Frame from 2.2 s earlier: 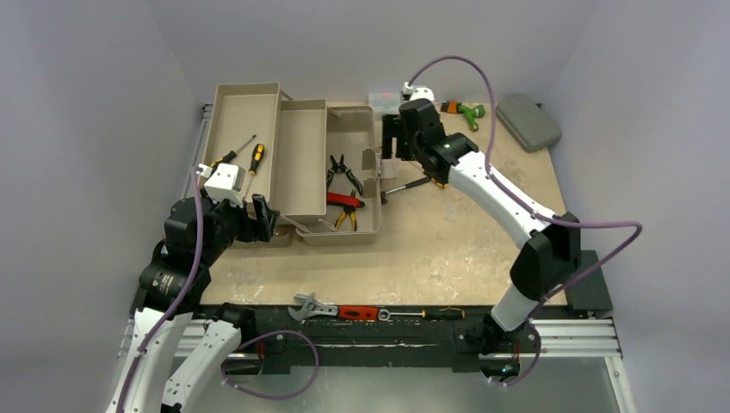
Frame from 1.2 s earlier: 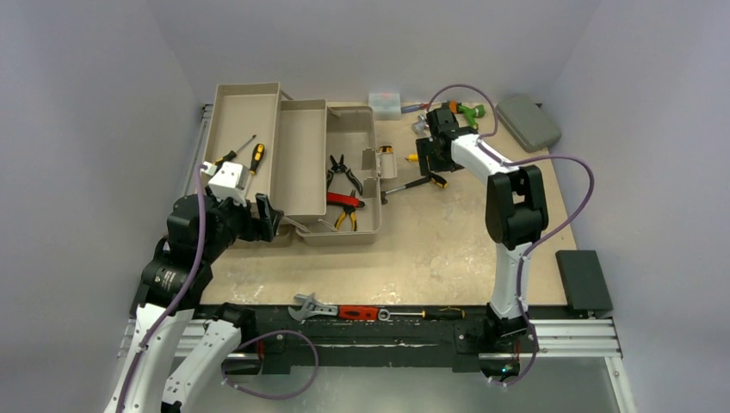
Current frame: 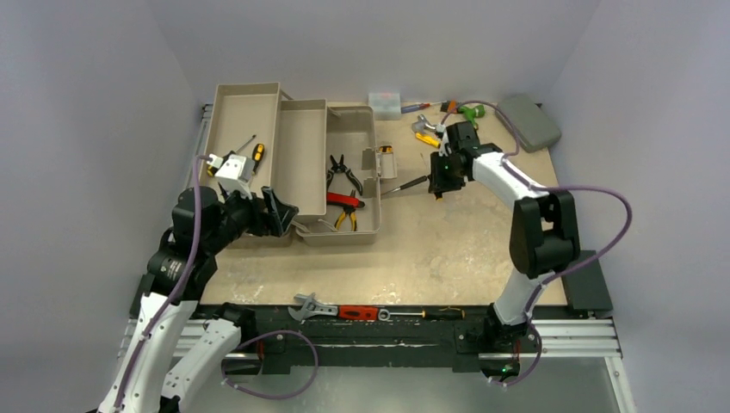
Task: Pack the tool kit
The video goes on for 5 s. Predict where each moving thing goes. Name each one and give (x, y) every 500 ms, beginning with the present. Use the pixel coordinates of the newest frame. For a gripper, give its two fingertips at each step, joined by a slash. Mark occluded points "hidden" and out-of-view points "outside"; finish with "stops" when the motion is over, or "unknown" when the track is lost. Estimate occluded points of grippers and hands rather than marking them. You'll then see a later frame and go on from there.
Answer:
black and yellow screwdriver: (437, 183) (414, 169) (389, 180) (375, 185) (323, 162) hidden (242, 178) hidden hidden (226, 171) (226, 171)
robot's left gripper: (273, 202)/(297, 208) (329, 192)/(348, 192) (364, 174)/(380, 173) (370, 170)/(375, 170) (350, 156)/(352, 156) (232, 143)/(235, 142) (236, 162)/(243, 163) (233, 166)/(271, 165) (248, 181)/(285, 188) (264, 193)/(297, 205) (269, 190)/(301, 203)
robot's right gripper: (431, 190)/(437, 190) (411, 171)/(416, 171) (377, 184)/(379, 183) (370, 184)/(372, 183) (368, 188)/(374, 186) (376, 192)/(385, 191) (392, 189)/(408, 189) (426, 171)/(455, 186) (439, 163)/(467, 175) (418, 140)/(444, 136) (420, 137)/(441, 128)

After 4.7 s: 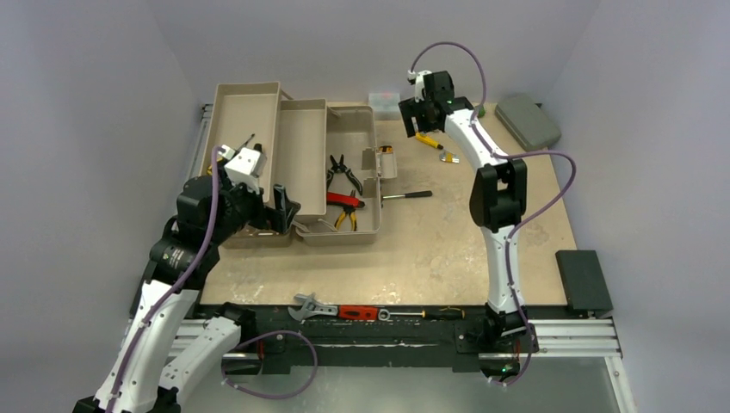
yellow-handled screwdriver: (430, 141) (429, 143) (427, 147) (425, 160) (395, 141) (343, 142) (303, 168) (299, 189) (292, 188) hidden (299, 186)
robot's left gripper: (267, 192)/(299, 204) (271, 190)/(303, 203) (271, 190)/(303, 202) (270, 190)/(302, 203) (262, 189)/(295, 201) (235, 189)/(273, 193) (237, 189)/(275, 192) (240, 189)/(277, 193) (248, 189)/(285, 197) (314, 198)/(342, 214) (364, 195)/(391, 207)
robot's right gripper: (411, 129)/(434, 122) (425, 143)/(445, 133) (426, 148)/(427, 148) (426, 162)/(427, 162) (392, 140)/(392, 140) (342, 145)/(343, 145) (296, 170)/(297, 170) (288, 163)/(312, 163) (332, 153)/(358, 147) (405, 176)/(431, 177) (454, 173)/(482, 183)

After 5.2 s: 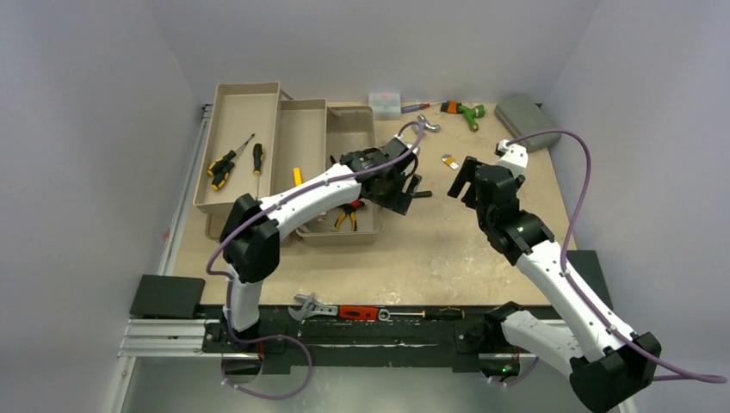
beige cantilever toolbox: (292, 167) (284, 164) (269, 160) (262, 157) (262, 157) (262, 157) (262, 157) (262, 157) (271, 157) (294, 158) (308, 160)
black and yellow screwdriver: (226, 171) (220, 167) (205, 153) (198, 147) (198, 147) (198, 147) (198, 147) (198, 147) (208, 148) (231, 154) (245, 157)
yellow-handled screwdriver: (299, 186) (290, 185) (258, 178) (241, 176) (237, 176) (237, 176) (237, 176) (237, 176) (247, 178) (272, 186) hidden
orange-yellow utility knife: hidden hidden (381, 165) (381, 165) (381, 165) (387, 168) (402, 174) (417, 173) (432, 172) (446, 171) (438, 160)
small claw hammer with black grip: (405, 196) (405, 196) (405, 196) (405, 196) (405, 196) (405, 196) (405, 196) (405, 196) (405, 196) (413, 199) (420, 202)
robot's left gripper: (379, 199)/(403, 209) (366, 208)/(369, 208) (344, 205)/(346, 205) (331, 202)/(340, 202) (320, 204)/(337, 206) (313, 208)/(330, 210) (317, 214)/(335, 217) (326, 204)/(348, 209) (346, 219)/(346, 219) (376, 218)/(379, 218) (390, 197)/(413, 204)
robot's right gripper: (458, 177)/(486, 187) (443, 185)/(470, 194) (409, 159)/(432, 171) (387, 158)/(410, 164) (380, 157)/(401, 161) (375, 162)/(391, 162) (403, 178)/(408, 178) (411, 171)/(417, 171) (430, 165)/(436, 166) (446, 161)/(453, 162) (450, 157)/(456, 159)

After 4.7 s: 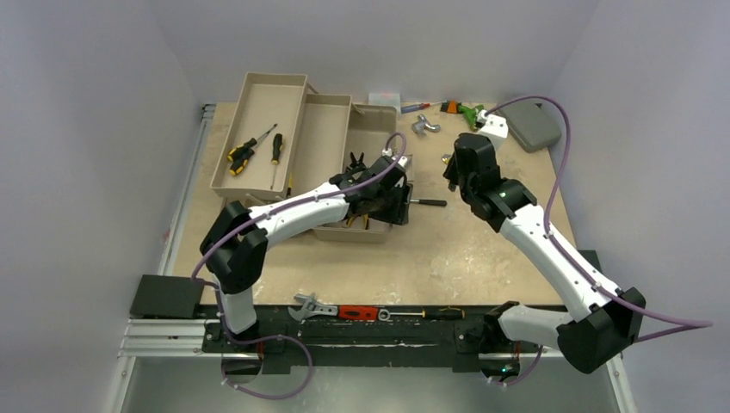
yellow-handled screwdriver: (287, 192) hidden (316, 180) stops
orange-yellow utility knife: (452, 171) (426, 150) (353, 146) (324, 150) (325, 159) stops
small claw hammer with black grip: (420, 202) (420, 202) (420, 202) (420, 202) (420, 202) (420, 202) (420, 202) (420, 203) (421, 208) (449, 201) (470, 192)
robot's left gripper: (393, 217)/(407, 221) (343, 174)/(367, 179) (253, 192)/(286, 198) (229, 206)/(263, 211) (239, 205)/(272, 212) stops
robot's right gripper: (454, 160)/(460, 162) (424, 150)/(431, 152) (338, 146)/(344, 147) (316, 148)/(337, 149) (392, 158)/(424, 164) (455, 182)/(474, 205) (442, 200)/(453, 219) (439, 199)/(443, 210) (442, 206)/(442, 206) (479, 190)/(479, 190) (478, 155)/(478, 155)

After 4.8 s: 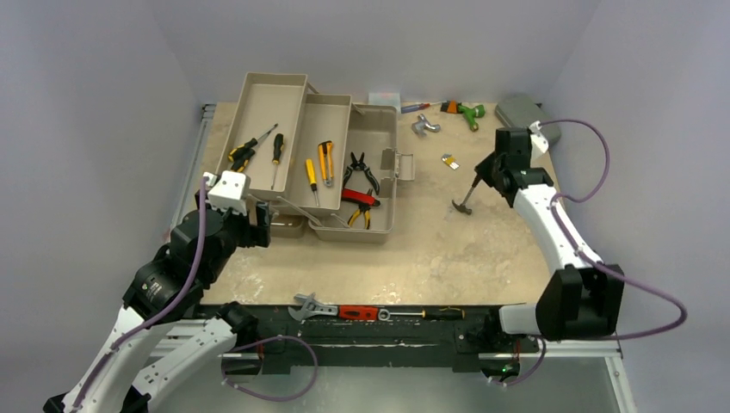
beige cantilever toolbox: (308, 160) (308, 160) (308, 160) (308, 160) (308, 160) (308, 160) (308, 160) (308, 160) (308, 160) (312, 162) (336, 170)
black and yellow screwdriver: (245, 157) (245, 157) (245, 157) (245, 157) (245, 157) (245, 157) (245, 157) (245, 157) (246, 158) (249, 160) (274, 173)
yellow-handled screwdriver: (311, 180) (311, 180) (311, 180) (311, 180) (311, 180) (311, 180) (311, 180) (311, 180) (312, 180) (317, 181) (342, 188)
orange-yellow utility knife: (326, 163) (326, 163) (326, 163) (326, 163) (326, 163) (326, 163) (326, 163) (326, 163) (327, 163) (329, 163) (351, 170)
small claw hammer with black grip: (470, 193) (470, 191) (470, 189) (469, 188) (471, 177) (428, 153) (385, 155) (368, 184) (368, 195) (370, 195) (391, 199)
robot's left gripper: (239, 206)/(271, 213) (239, 205)/(272, 213) (241, 206)/(273, 213) (242, 206)/(274, 214) (241, 206)/(273, 214) (242, 206)/(274, 214) (242, 206)/(274, 214) (242, 206)/(275, 214) (243, 206)/(275, 214) (239, 205)/(278, 213) (221, 189)/(261, 185)
robot's right gripper: (481, 168)/(481, 168) (463, 143)/(489, 160) (463, 175)/(484, 184) (467, 192)/(470, 194) (468, 186)/(468, 186) (438, 152)/(438, 152) (382, 160)/(382, 160) (359, 182)/(371, 184) (378, 182)/(404, 184) (394, 206)/(394, 206) (418, 205)/(428, 206)

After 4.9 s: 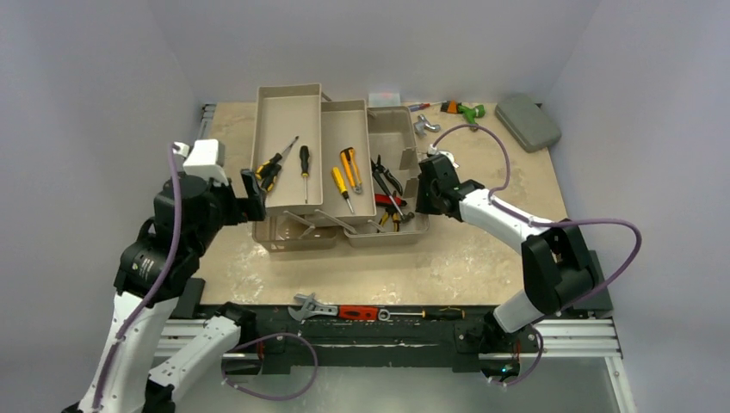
black and yellow screwdriver: (274, 173) (274, 173) (274, 173) (274, 173) (274, 173) (284, 171) (296, 168) (303, 168) hidden hidden hidden
robot's left gripper: (225, 193)/(266, 192) (206, 181)/(231, 160) (226, 200)/(232, 171) (246, 211)/(252, 192) (259, 210)/(262, 207) (252, 202)/(253, 202) (249, 189)/(250, 189) (253, 171)/(253, 171) (270, 157)/(271, 158) (306, 148)/(307, 149) (342, 154)/(348, 158)
robot's right gripper: (418, 206)/(423, 206) (409, 201)/(436, 204) (413, 198)/(440, 201) (415, 200)/(442, 202) (413, 202)/(439, 204) (410, 206)/(436, 207) (415, 213)/(440, 216) (402, 227)/(421, 226) (381, 234)/(398, 233) (392, 212)/(417, 213) (423, 197)/(450, 202)

